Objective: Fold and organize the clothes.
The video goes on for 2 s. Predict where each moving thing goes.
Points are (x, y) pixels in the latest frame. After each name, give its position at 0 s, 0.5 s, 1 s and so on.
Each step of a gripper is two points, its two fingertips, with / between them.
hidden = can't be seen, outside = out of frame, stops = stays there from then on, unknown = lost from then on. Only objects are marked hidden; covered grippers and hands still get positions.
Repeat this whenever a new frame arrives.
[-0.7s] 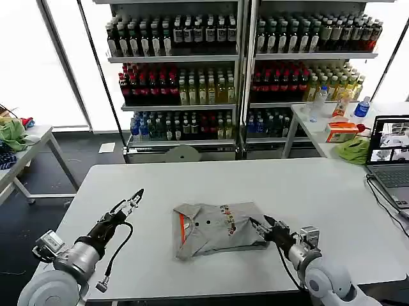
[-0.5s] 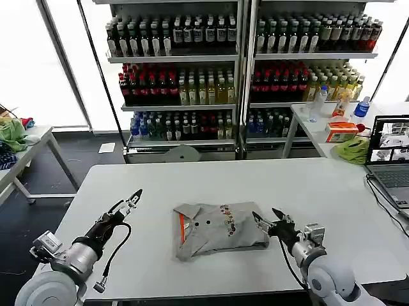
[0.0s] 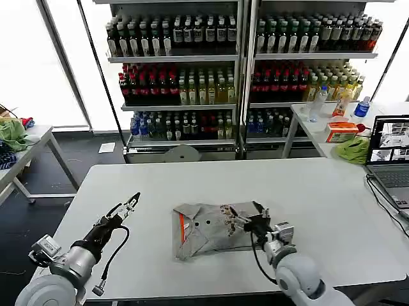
robot's left gripper: (123, 202)/(139, 192) (121, 206)/(136, 196) (118, 206)/(134, 197) (104, 200)/(126, 197) (105, 204)/(132, 207)
robot's right gripper: (231, 205)/(251, 200) (217, 224)/(236, 219) (230, 197)/(252, 192) (268, 193)/(291, 189) (278, 207)/(303, 202)

